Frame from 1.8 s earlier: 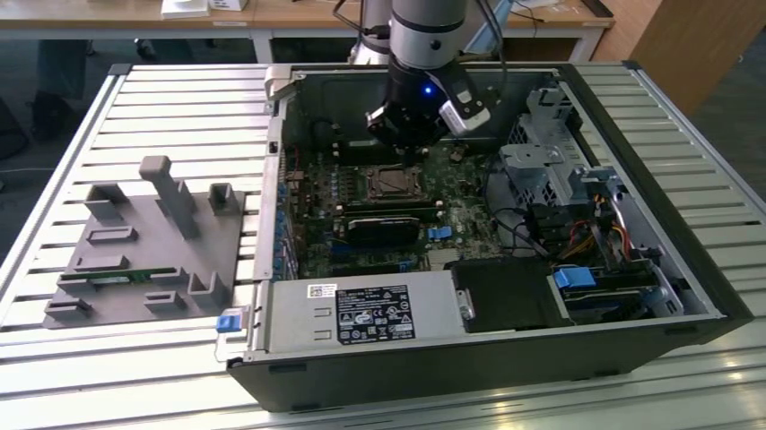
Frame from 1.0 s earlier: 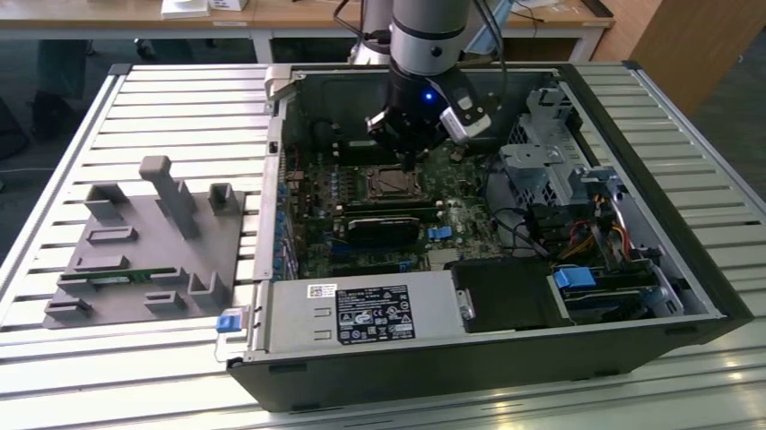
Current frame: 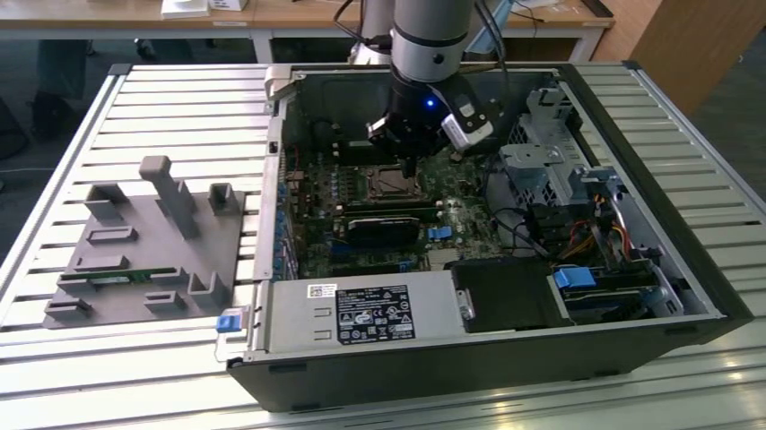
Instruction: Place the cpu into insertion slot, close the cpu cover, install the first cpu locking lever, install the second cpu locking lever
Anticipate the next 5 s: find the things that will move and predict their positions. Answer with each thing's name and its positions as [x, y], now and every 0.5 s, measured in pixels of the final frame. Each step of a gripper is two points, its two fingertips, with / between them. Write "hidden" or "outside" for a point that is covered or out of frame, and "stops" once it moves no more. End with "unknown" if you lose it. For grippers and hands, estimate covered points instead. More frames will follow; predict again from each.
second metal cpu locking lever: [416, 186] [416, 186] [416, 186] [416, 186] [416, 186] [416, 187] [415, 187] [414, 187] [410, 188] [403, 190] [399, 192]
gripper: [408, 172]/[407, 172] [409, 173]/[408, 173] [410, 173]/[409, 173] [410, 173]/[409, 173] [410, 177]/[409, 177] [409, 180]/[409, 180] [409, 182]/[409, 182] [410, 187]/[409, 187] [402, 188]/[402, 188] [393, 190]/[392, 190] [386, 193]/[386, 193]

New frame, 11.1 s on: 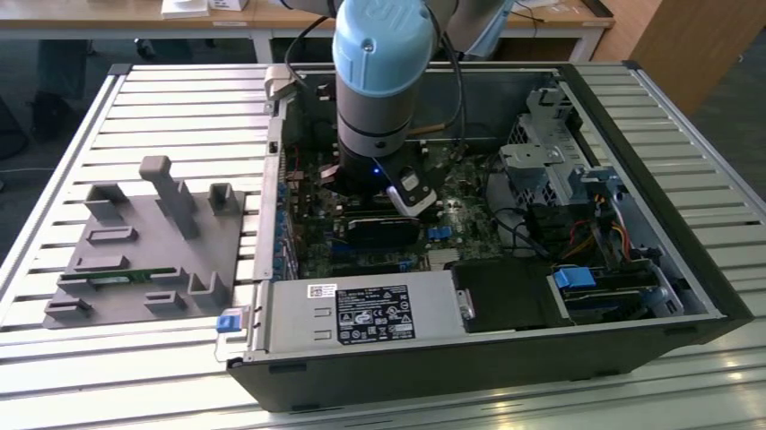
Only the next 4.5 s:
gripper: [365, 199]/[364, 199] [365, 199]/[364, 199] [365, 198]/[364, 198] [365, 197]/[364, 197] [365, 194]/[364, 194] [365, 191]/[364, 191] [365, 189]/[364, 189] stops

